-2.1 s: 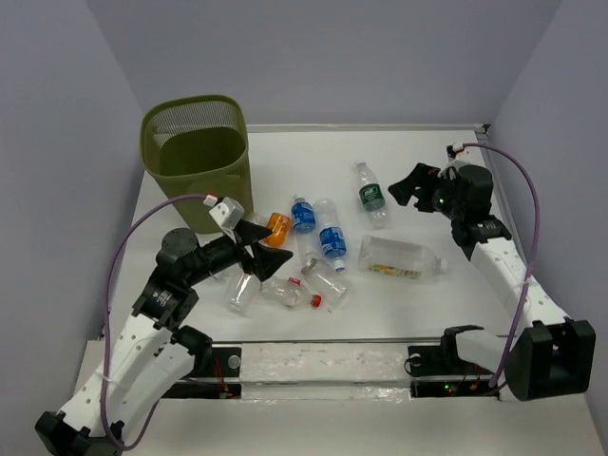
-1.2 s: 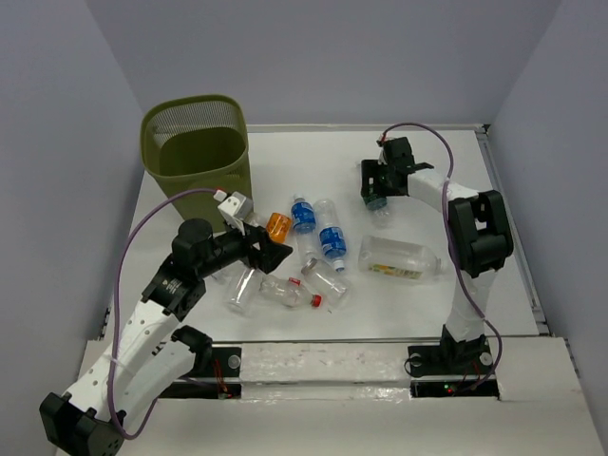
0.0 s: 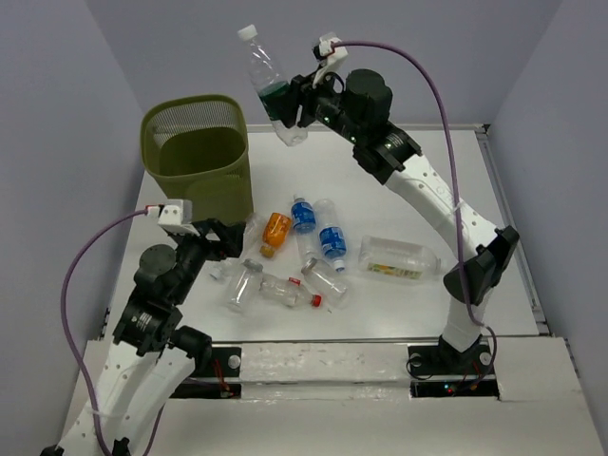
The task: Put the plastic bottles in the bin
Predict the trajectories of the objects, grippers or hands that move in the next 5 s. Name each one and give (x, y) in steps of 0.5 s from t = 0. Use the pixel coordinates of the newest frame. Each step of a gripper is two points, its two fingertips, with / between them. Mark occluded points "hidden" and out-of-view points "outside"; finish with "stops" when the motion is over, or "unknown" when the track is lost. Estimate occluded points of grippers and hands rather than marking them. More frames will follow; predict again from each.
green-label bottle: (273, 88) (215, 114) (185, 150) hidden hidden hidden hidden hidden hidden hidden hidden
clear bottle with white cap: (237, 246) (237, 246) (237, 246) (237, 246) (237, 247) (243, 244) (240, 204) (226, 136) (183, 97) (212, 118) hidden
clear bottle with red cap: (289, 293) (289, 293) (289, 293) (289, 293) (289, 293) (296, 295) (296, 295) (296, 295) (296, 295) (295, 293) (288, 275)
small orange bottle: (275, 234) (275, 234) (275, 234) (275, 234) (274, 234) (276, 235) (274, 235) (268, 237) (263, 240) (268, 236) (271, 235)
robot's left gripper: (212, 220)/(244, 221) (203, 233)/(233, 225) (215, 241)/(245, 232) (221, 241)/(253, 235) (224, 239)/(255, 239) (234, 245)/(258, 245) (236, 219)/(258, 218) (214, 134)/(238, 130) (169, 102)/(194, 89) (187, 135)/(218, 121) (203, 209)/(234, 204)
robot's right gripper: (269, 97)/(285, 89) (202, 119)/(213, 111) (197, 142)/(220, 125) (276, 200)/(296, 182) (297, 219)/(317, 203) (304, 236)/(325, 222) (306, 255)/(324, 244) (281, 299)/(295, 278) (284, 308)/(297, 285) (284, 308)/(297, 287) (283, 278)/(293, 263)

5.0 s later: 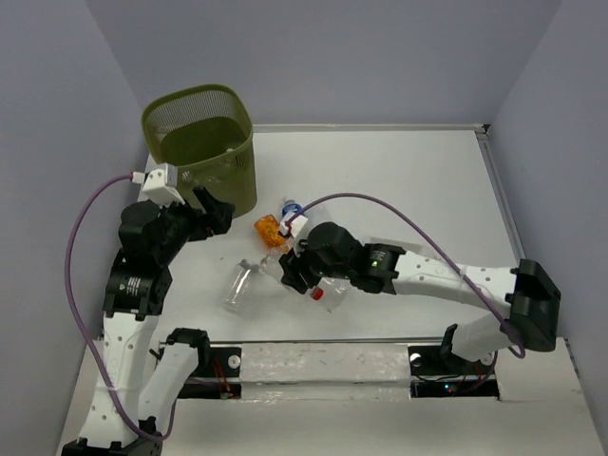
clear bottle with red cap: (288, 274) (254, 140) (209, 95) (201, 178) stops
slim clear jar: (240, 287) (245, 288) (261, 294) (264, 295) (263, 295) (266, 275) (262, 191) (205, 108) (197, 129) (213, 164) (213, 164)
wide clear jar: (326, 280) (326, 280) (326, 280) (326, 280) (326, 280) (326, 280) (325, 281) (320, 283) (320, 282) (305, 257) (256, 180)
robot's left gripper: (203, 209)/(234, 204) (217, 264)/(246, 257) (229, 274)/(259, 270) (238, 277)/(267, 274) (249, 292)/(278, 293) (254, 298)/(278, 300) (267, 201)/(293, 201) (197, 117)/(226, 105) (172, 122)/(205, 105) (179, 135)/(213, 121) (194, 218)/(225, 210)
robot's right gripper: (282, 277)/(293, 263) (246, 147)/(262, 133) (200, 103)/(216, 88) (254, 169)/(272, 146) (276, 218)/(293, 201) (308, 261)/(330, 247) (319, 285)/(340, 271) (311, 293)/(331, 276) (313, 291)/(330, 277) (304, 275)/(320, 259) (254, 194)/(275, 176)

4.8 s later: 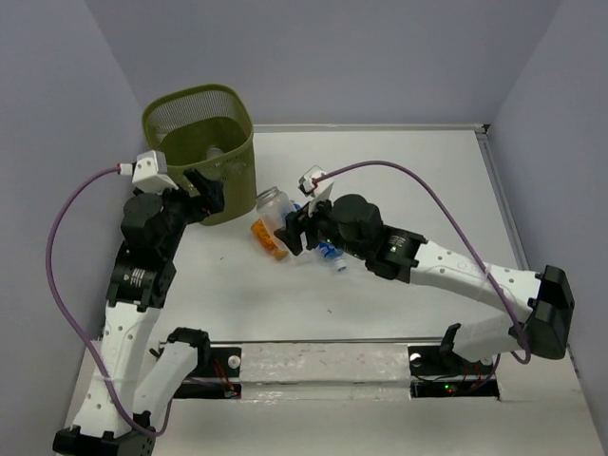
wide clear jar: (282, 219) (218, 123) (217, 138) (219, 144) (220, 144) (220, 144) (220, 144) hidden (220, 144) stops
small orange bottle: (269, 237) (269, 237) (269, 237) (271, 237) (271, 238) (268, 240) (266, 225) (252, 150) (201, 133) hidden hidden
blue-label bottle: (327, 236) (327, 236) (327, 236) (327, 236) (327, 236) (327, 236) (327, 236) (331, 232) (340, 215) (318, 185) (259, 125)
robot's left gripper: (188, 189)/(220, 180) (214, 237)/(242, 229) (241, 257)/(262, 245) (255, 253)/(278, 240) (249, 237)/(273, 222) (252, 234)/(271, 223) (248, 231)/(267, 221) (225, 142)/(248, 130) (168, 119)/(191, 103) (158, 133)/(189, 112) (182, 200)/(213, 186)
robot's right gripper: (276, 229)/(295, 212) (214, 136)/(237, 117) (205, 135)/(230, 114) (295, 172)/(321, 156) (324, 203)/(349, 195) (312, 209)/(335, 203) (308, 217)/(328, 212) (314, 209)/(328, 206) (324, 190)/(338, 185) (302, 157)/(316, 149) (243, 96)/(257, 85)

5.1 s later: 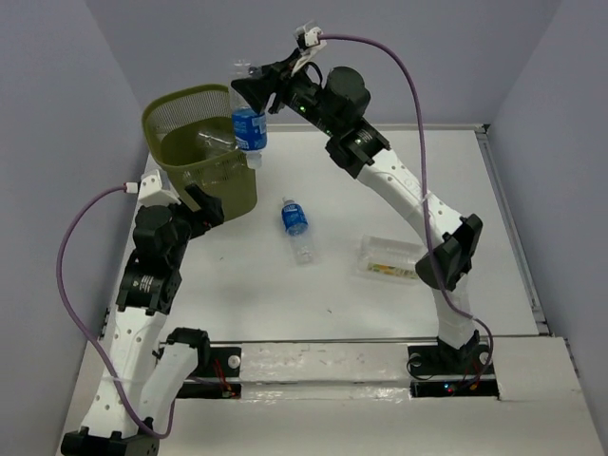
blue-label bottle: (248, 114) (228, 98) (210, 167) stops
blue-label bottle: (298, 231) (298, 231) (298, 231) (298, 231) (297, 231) (293, 196) (200, 115) (183, 128) (182, 145) stops
large clear bottle with yellow label: (401, 259) (401, 259) (401, 259) (401, 259) (401, 259) (401, 259) (401, 259) (401, 259) (401, 259) (401, 259) (382, 255)
robot's left gripper: (188, 210)/(219, 199) (231, 242)/(256, 235) (259, 249)/(284, 242) (275, 239)/(301, 231) (284, 224)/(308, 218) (284, 195)/(306, 190) (193, 100)/(220, 86) (150, 116)/(182, 98) (185, 116)/(223, 104) (229, 206)/(260, 211) (238, 214)/(268, 225)
robot's right gripper: (233, 80)/(248, 70) (225, 63)/(241, 59) (208, 113)/(233, 101) (290, 158)/(313, 148) (311, 193)/(334, 186) (341, 227)/(367, 221) (359, 255)/(387, 249) (358, 257)/(384, 250) (361, 255)/(389, 250) (389, 239)/(420, 250) (397, 243)/(424, 258)

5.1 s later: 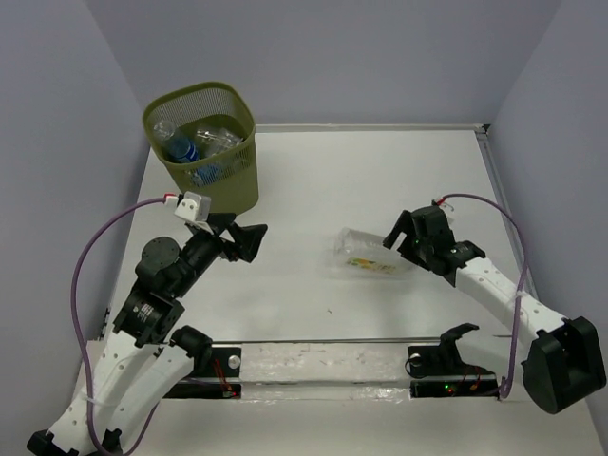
large clear bottle with yellow label: (377, 255) (325, 260) (323, 260) (317, 250) (276, 190) (208, 109) (201, 114) (199, 123) (199, 118) (183, 133) (181, 136)
robot's left gripper: (236, 213)/(266, 224) (232, 212)/(263, 220) (211, 208)/(244, 213) (205, 207)/(238, 209) (179, 213)/(214, 205) (164, 222)/(196, 205) (167, 221)/(199, 205) (164, 221)/(196, 205) (162, 220)/(194, 203) (163, 220)/(195, 203) (167, 217)/(200, 202)
robot's right gripper: (383, 242)/(408, 256) (339, 243)/(363, 248) (312, 264)/(331, 242) (310, 268)/(321, 250) (262, 189)/(280, 169) (195, 103)/(216, 82) (186, 113)/(211, 99) (186, 121)/(211, 111) (186, 106)/(214, 92) (184, 122)/(209, 105) (218, 111)/(248, 86)

